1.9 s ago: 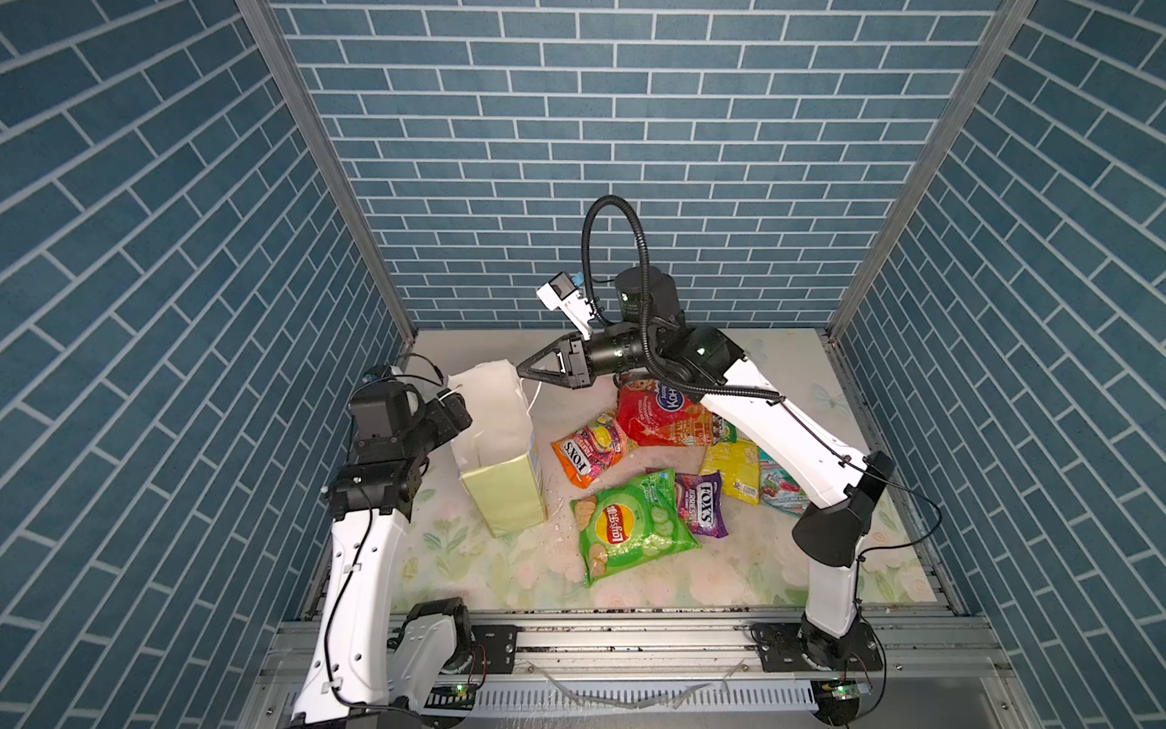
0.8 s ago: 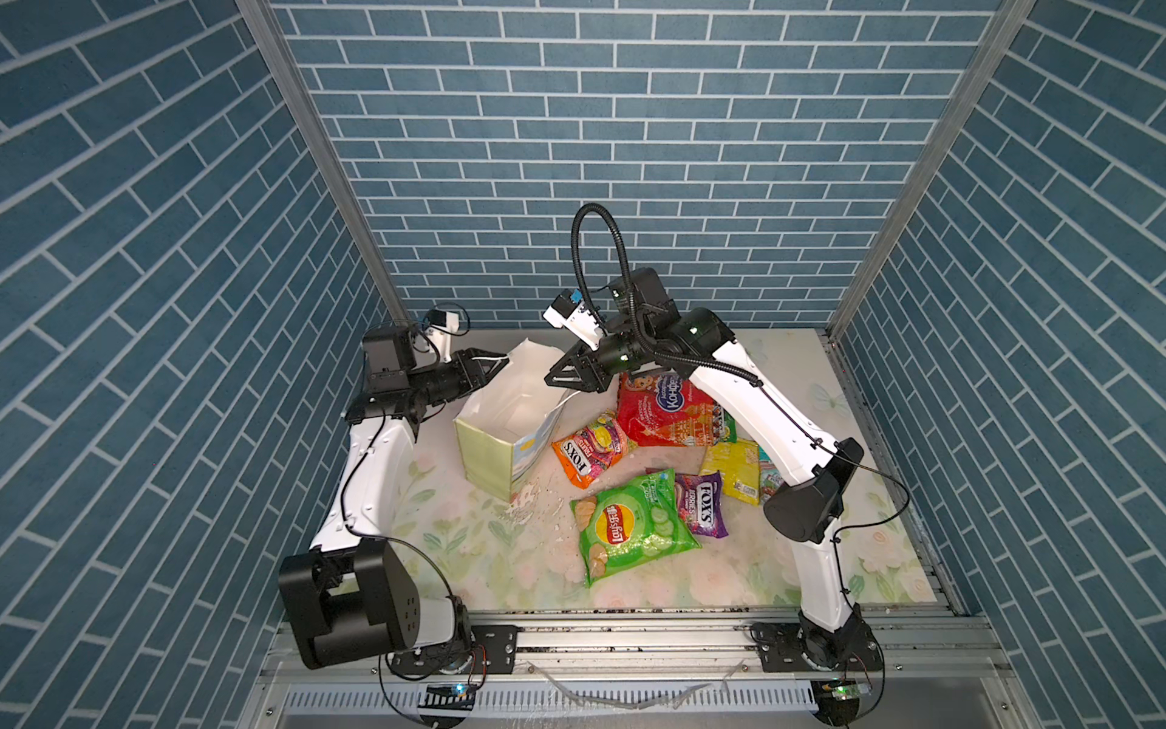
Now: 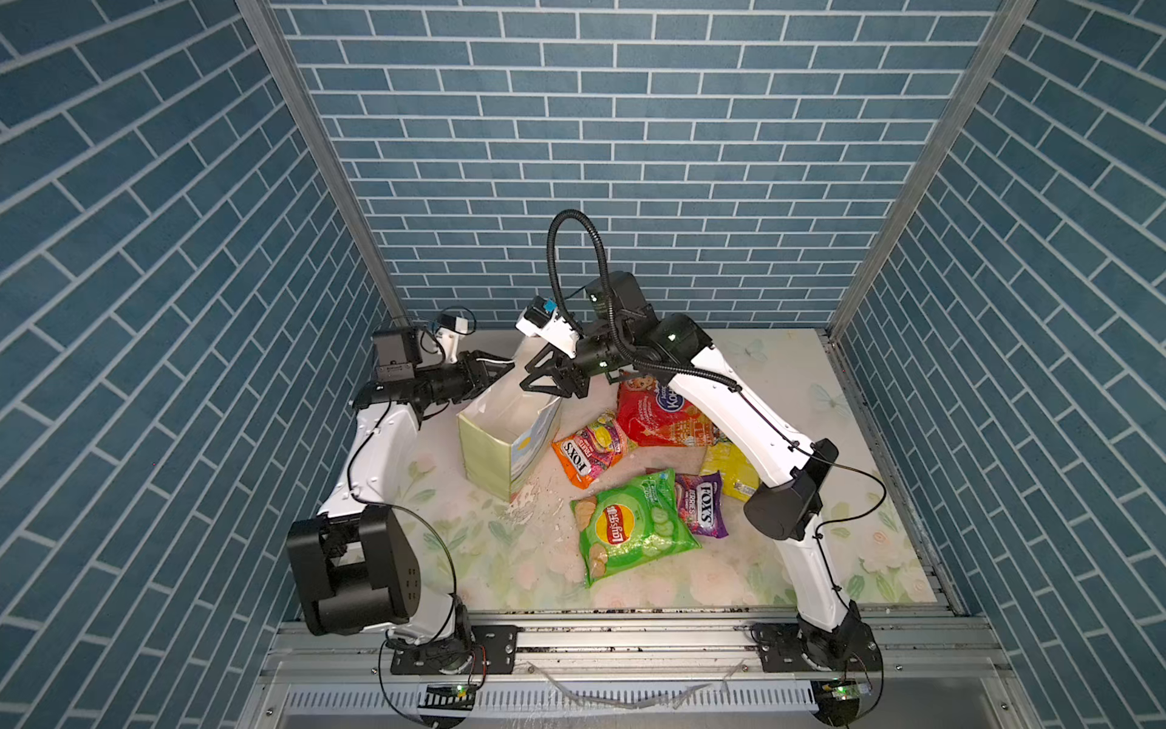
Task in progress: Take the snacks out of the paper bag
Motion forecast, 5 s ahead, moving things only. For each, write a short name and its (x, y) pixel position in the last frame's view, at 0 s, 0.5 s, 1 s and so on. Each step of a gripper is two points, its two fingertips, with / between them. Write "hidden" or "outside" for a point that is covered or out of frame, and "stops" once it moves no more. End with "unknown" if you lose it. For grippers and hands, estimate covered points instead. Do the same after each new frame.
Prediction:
robot's left gripper: (504, 370)/(512, 363) (507, 371)/(514, 364) (509, 371)/(516, 364) (509, 373)/(516, 367) (508, 374)/(515, 368) (509, 377)/(516, 371) (510, 384)/(518, 378) (507, 393)/(520, 386) (507, 388)/(520, 383) (493, 378)/(505, 372) (481, 368)/(490, 361)
robot's right gripper: (521, 388)/(525, 373) (513, 388)/(518, 372) (515, 384)/(520, 367) (520, 377)/(526, 360) (506, 378)/(511, 359) (501, 386)/(505, 369) (502, 375)/(502, 374) (499, 366)/(499, 366) (500, 364)/(500, 364) (506, 358)/(506, 357) (509, 357)/(509, 357)

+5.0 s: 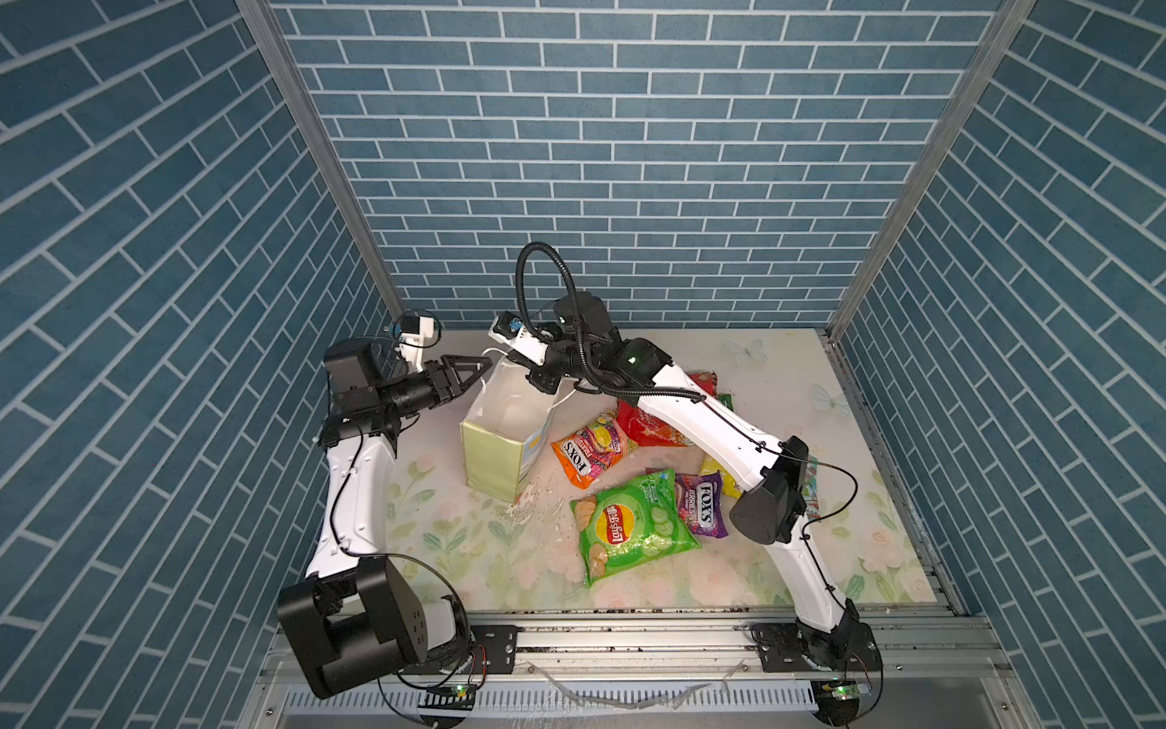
green and white paper bag: (508, 430) (508, 430) (507, 430) (499, 423) (497, 421) (495, 418) (496, 416) (499, 413) (508, 399) (524, 382) (535, 376)
robot's left gripper: (481, 368)/(490, 361) (447, 364)/(462, 355) (416, 378)/(441, 367) (417, 382)/(442, 372) (409, 385)/(437, 376) (410, 444)/(437, 431) (424, 482)/(448, 469) (432, 467)/(454, 452) (452, 476)/(474, 465) (453, 433)/(480, 427) (455, 425)/(496, 421)
robot's right gripper: (509, 357)/(509, 357) (509, 358)/(509, 358) (505, 367)/(506, 364) (503, 361)/(509, 348) (554, 356)/(563, 340) (695, 374)/(712, 367) (777, 403)/(799, 402) (787, 413)/(812, 414) (794, 416)/(817, 420) (801, 426)/(822, 433) (805, 426)/(825, 435)

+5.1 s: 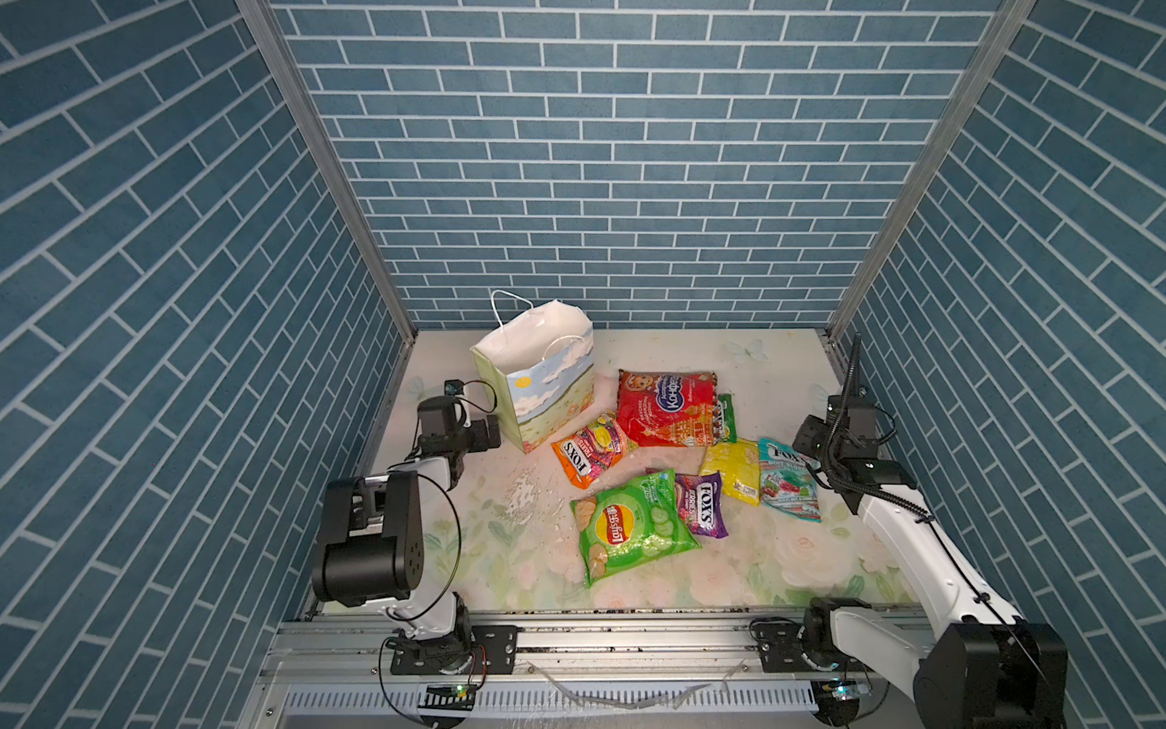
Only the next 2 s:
robot's left gripper: (456, 423)/(497, 420) (466, 450)/(508, 454) (464, 428)/(508, 432) stops
robot's right gripper: (806, 426)/(827, 435) (813, 431)/(835, 439) (807, 440)/(828, 447) (797, 434)/(818, 439) (773, 430)/(814, 434)

